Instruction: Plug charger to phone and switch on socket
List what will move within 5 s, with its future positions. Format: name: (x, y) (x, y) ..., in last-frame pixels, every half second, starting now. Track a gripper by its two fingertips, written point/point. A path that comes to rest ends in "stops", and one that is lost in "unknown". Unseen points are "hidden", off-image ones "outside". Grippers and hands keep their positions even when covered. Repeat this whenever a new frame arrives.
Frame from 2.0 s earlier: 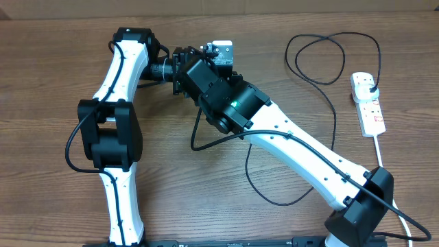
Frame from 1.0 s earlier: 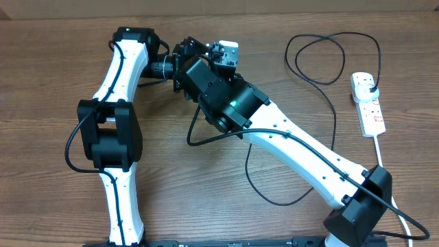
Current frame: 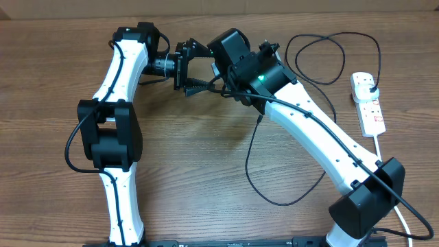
blue Galaxy smartphone: (230, 74) (225, 75) (224, 76) (222, 77) (222, 77) (222, 77) (222, 77) (217, 75) (212, 72) (181, 65) (168, 63)
robot's left gripper: (214, 84)/(217, 55) (214, 82)/(217, 59) (214, 81)/(216, 63) (214, 79)/(216, 66) (214, 77)/(216, 68) (215, 73)/(215, 70) (215, 74)/(215, 73) (214, 73)/(214, 73) (209, 72)/(209, 72) (171, 64)/(171, 64) (168, 64)/(168, 64)
robot's right gripper: (232, 69)/(232, 69) (227, 71)/(227, 71) (227, 74)/(227, 74) (224, 75)/(224, 75) (223, 75)/(223, 75) (223, 76)/(223, 76) (219, 58)/(224, 90) (254, 49)/(279, 79) (302, 91)/(337, 109) (261, 121)/(286, 129) (255, 118)/(269, 123)

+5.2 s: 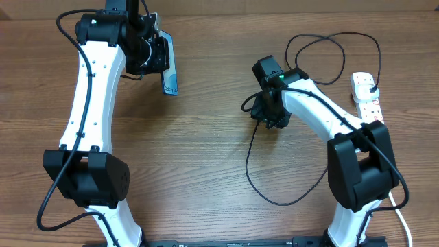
blue Galaxy smartphone: (168, 63) (168, 63) (168, 63) (168, 63) (168, 63) (171, 60) (193, 41) (196, 33) (177, 40) (159, 52) (158, 54)
black charger cable: (314, 110) (314, 110) (314, 110) (314, 110) (314, 110) (314, 109) (308, 101) (304, 97) stops
robot's left gripper: (168, 64)/(168, 64) (168, 64)/(168, 64) (168, 65)/(168, 65) (168, 65)/(168, 65) (168, 65)/(168, 65) (168, 64)/(169, 64) (200, 45)/(200, 45) (202, 22)/(202, 22) (171, 46)/(171, 46) (159, 55)/(159, 55) (159, 55)/(159, 55)
robot's right gripper: (258, 117)/(272, 122) (253, 122)/(266, 126) (254, 122)/(264, 125) (256, 123)/(261, 125) (257, 124)/(261, 125) (258, 123)/(258, 123) (238, 88)/(238, 88) (225, 94)/(225, 94) (224, 89)/(253, 94) (228, 71)/(243, 76) (228, 87)/(239, 90)

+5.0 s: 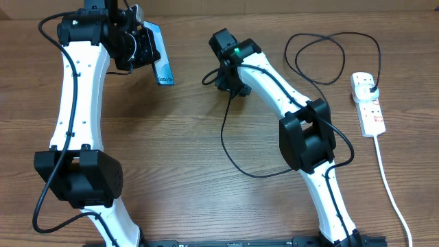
blue Galaxy smartphone: (158, 54) (158, 54) (158, 54) (167, 44) (180, 21) (185, 2) (201, 5) (183, 19) (154, 40) (135, 53) (133, 54)
black charger cable: (303, 98) (303, 98) (303, 98) (303, 97) (302, 93) (299, 85) (296, 87) (295, 90) stops
robot's left gripper: (159, 55)/(159, 55) (159, 55)/(159, 55) (159, 55)/(159, 55) (159, 55)/(159, 55) outside outside outside (196, 0)/(196, 0) (150, 45)/(150, 45) (133, 53)/(133, 53) (133, 55)/(133, 55)
robot's right gripper: (228, 87)/(239, 90) (232, 93)/(238, 94) (234, 92)/(237, 93) (234, 92)/(234, 92) (235, 53)/(235, 53) (213, 60)/(213, 60) (221, 57)/(221, 57) (218, 64)/(240, 61) (198, 102)/(230, 97) (201, 137)/(222, 131) (205, 140)/(215, 136)

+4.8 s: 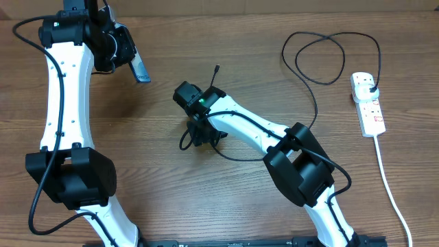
blue Galaxy smartphone: (133, 54) (134, 55) (134, 55) (133, 53) (134, 53) (136, 53) (137, 54) (137, 54) (138, 53) (140, 50) (178, 24)
black charger cable: (294, 90) (296, 92) (305, 100) (313, 108) (313, 108) (313, 108) (313, 108) (313, 108) (313, 108) (313, 108) (306, 99)
robot's left gripper: (133, 54)/(133, 54) (133, 55)/(133, 55) (133, 55)/(133, 55) (133, 53)/(133, 53) (133, 53)/(133, 53) (137, 54)/(137, 54) (137, 54)/(137, 54) (137, 54)/(137, 54) (137, 54)/(137, 54) (141, 51)/(141, 51) (178, 24)/(178, 24)
robot's right gripper: (201, 139)/(215, 134) (211, 141)/(211, 141) (234, 164)/(234, 164) (248, 180)/(269, 177) (241, 123)/(275, 129) (246, 111)/(269, 116) (249, 115)/(262, 118) (252, 114)/(259, 116) (253, 115)/(258, 116) (255, 115)/(255, 115) (226, 84)/(226, 84)

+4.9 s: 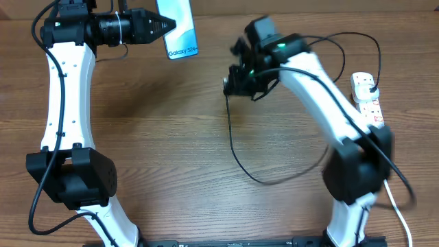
blue Galaxy smartphone: (176, 23) (185, 25) (197, 29) (199, 30) (199, 30) (199, 30) (199, 30) (199, 31) (200, 31) (200, 31) (162, 51)
black charger cable: (307, 99) (300, 98) (299, 95) (299, 94) (298, 94) (298, 94) (298, 94) (298, 93) (297, 93) (296, 97) (296, 97)
robot's left gripper: (175, 25)/(175, 24) (183, 25)/(183, 25) (198, 33)/(198, 33) (198, 34)/(198, 34) (198, 34)/(198, 34) (198, 34)/(198, 34) (198, 34)/(198, 34) (198, 34)/(198, 34) (198, 34)/(199, 34) (199, 34)/(199, 34) (162, 53)/(162, 53)
robot's right gripper: (227, 92)/(227, 92) (206, 95)/(206, 95) (210, 86)/(210, 86) (209, 85)/(209, 85) (208, 86)/(208, 86) (206, 87)/(206, 87) (206, 87)/(206, 87) (206, 87)/(206, 87) (205, 85)/(205, 85) (208, 87)/(208, 87) (202, 94)/(228, 91)

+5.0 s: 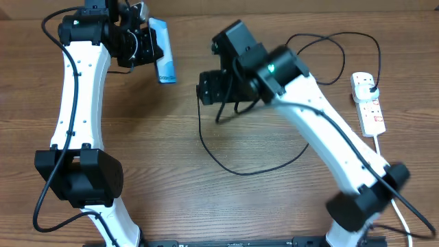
blue Galaxy smartphone: (162, 51) (150, 56) (148, 60) stops
black charger cable: (296, 97) (296, 97) (296, 97) (296, 97) (297, 97) (305, 106) (308, 110) (309, 111) (309, 111) (308, 108) (307, 106)
robot's left gripper: (162, 53)/(162, 53) (149, 58)/(150, 58) (147, 61)/(147, 61) stops
robot's right gripper: (202, 94)/(228, 91) (201, 75)/(220, 74) (193, 88)/(205, 86) (197, 92)/(205, 90) (200, 91)/(202, 91) (214, 118)/(214, 118) (221, 140)/(232, 137) (223, 138)/(230, 136) (225, 137)/(227, 137) (222, 130)/(222, 130) (217, 119)/(226, 118)

